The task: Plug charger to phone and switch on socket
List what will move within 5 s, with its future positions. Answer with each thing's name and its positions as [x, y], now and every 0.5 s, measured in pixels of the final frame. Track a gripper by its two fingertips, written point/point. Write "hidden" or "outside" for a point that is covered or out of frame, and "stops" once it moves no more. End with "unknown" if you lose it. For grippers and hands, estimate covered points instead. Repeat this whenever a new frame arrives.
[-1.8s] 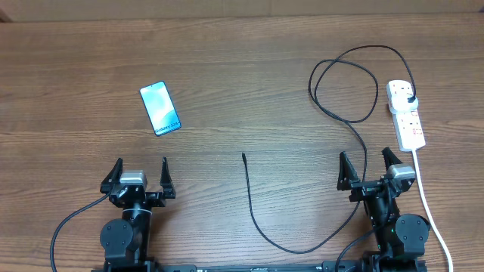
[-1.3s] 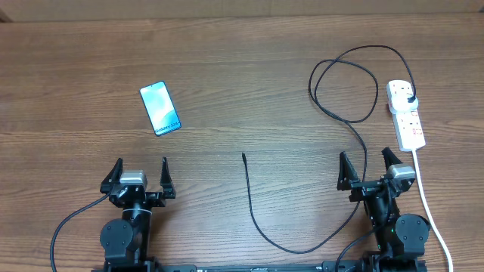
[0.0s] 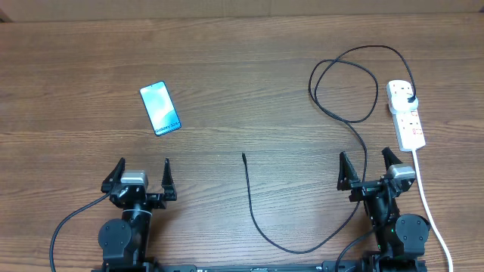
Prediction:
robot's left gripper: [125, 161]/[166, 161] [117, 156]/[161, 155] [115, 136]/[158, 134] [108, 106]/[153, 103] [107, 94]/[150, 89] [113, 89]/[155, 84] [118, 89]/[156, 75] [127, 90]/[161, 73] [137, 104]/[169, 88] [150, 108]/[181, 94] [146, 110]/[177, 94]

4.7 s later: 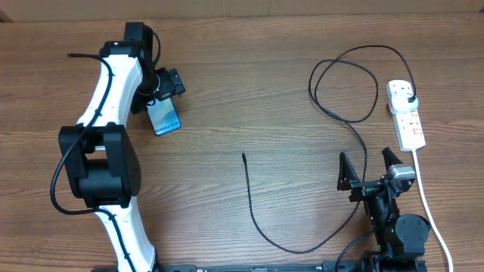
robot's left gripper: [147, 109]/[178, 94] [146, 110]/[177, 94] [144, 115]/[174, 99] [144, 115]/[174, 99] [143, 115]/[173, 100] [141, 114]/[171, 98] [143, 118]/[172, 102] [145, 116]/[174, 101] [145, 115]/[174, 100] [146, 117]/[175, 101] [146, 119]/[175, 104]

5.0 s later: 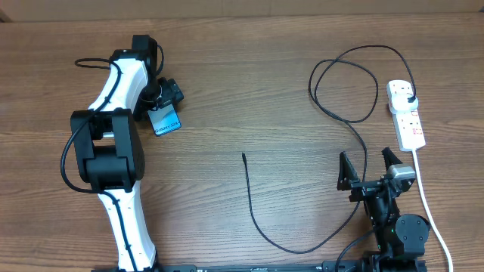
blue-screen smartphone: [160, 108] [160, 108] [160, 108] [160, 109] [160, 109] [159, 109] [159, 109] [159, 109] [159, 109] [166, 98] [181, 81]
robot's left gripper: [146, 119]/[175, 104] [146, 119]/[175, 103] [146, 119]/[175, 103] [147, 118]/[174, 103] [148, 117]/[173, 103] [149, 116]/[171, 104] [149, 116]/[170, 104] [149, 116]/[170, 104] [149, 115]/[171, 103] [146, 101]/[168, 89] [163, 82]/[183, 67]

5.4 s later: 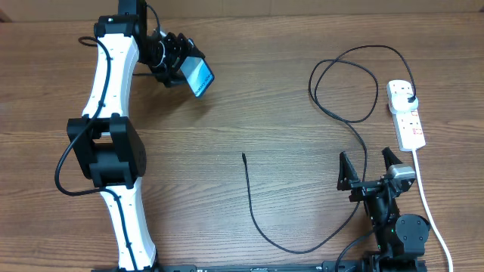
blue-screen smartphone: [192, 68] [203, 64] [213, 60] [216, 57] [216, 57] [216, 57] [216, 57] [215, 60] [212, 69] [210, 78] [206, 84]
robot's left gripper: [189, 78]/[203, 57] [204, 74]/[213, 49] [213, 70]/[217, 41] [215, 68]/[217, 38] [216, 68]/[217, 38] [216, 68]/[217, 38] [216, 68]/[217, 38] [215, 68]/[217, 38] [213, 70]/[217, 41] [209, 90]/[222, 66] [196, 101]/[213, 81]

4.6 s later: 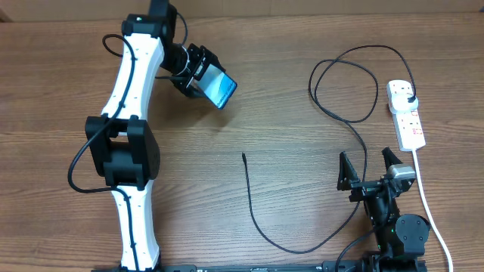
blue-screen smartphone: [209, 80] [205, 86] [201, 91] [200, 92] [200, 92] [200, 92] [210, 94] [237, 94] [256, 101] [275, 107] [286, 110]
robot's left gripper: [207, 94]/[222, 71] [195, 101]/[213, 82] [194, 103]/[212, 83] [194, 103]/[211, 84] [194, 103]/[211, 84] [194, 103]/[212, 84] [206, 105]/[221, 85] [235, 106]/[248, 84] [267, 115]/[281, 92] [281, 118]/[296, 95] [288, 123]/[303, 100]
robot's right gripper: [344, 154]/[384, 149] [344, 154]/[384, 149] [345, 154]/[384, 149] [349, 153]/[389, 150] [345, 117]/[384, 112] [299, 114]/[308, 106] [297, 102]/[306, 111] [281, 101]/[297, 112] [282, 100]/[299, 112] [286, 103]/[304, 117] [289, 106]/[305, 119]

